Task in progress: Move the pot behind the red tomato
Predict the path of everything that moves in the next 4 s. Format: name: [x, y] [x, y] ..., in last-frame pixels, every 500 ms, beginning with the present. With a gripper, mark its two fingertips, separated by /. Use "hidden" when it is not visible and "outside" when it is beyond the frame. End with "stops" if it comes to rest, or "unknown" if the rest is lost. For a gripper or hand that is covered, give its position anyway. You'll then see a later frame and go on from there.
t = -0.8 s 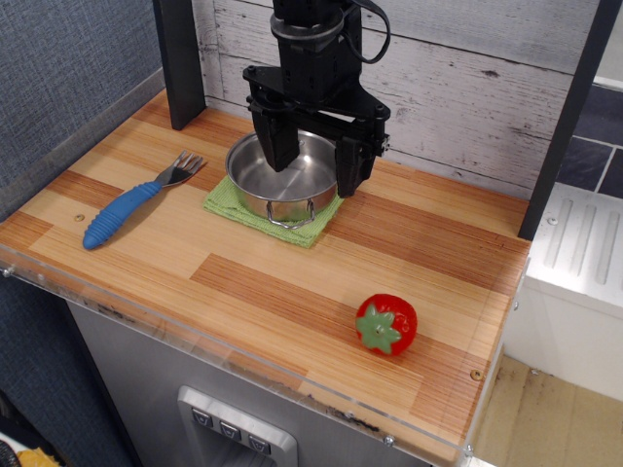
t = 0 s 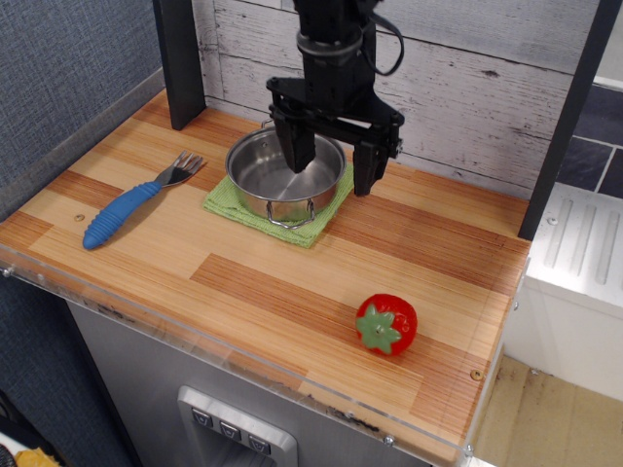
small steel pot: [285, 176] [285, 176] [285, 176] [283, 174] [325, 172] [386, 191] [424, 222] [426, 233] [426, 233]
black robot gripper: [300, 170]/[362, 194] [308, 183]/[354, 203] [316, 196]/[346, 212] [315, 180]/[329, 190] [359, 173]/[372, 184] [421, 198]/[433, 209] [457, 227]/[474, 241] [437, 193]/[487, 222] [334, 163]/[398, 194]

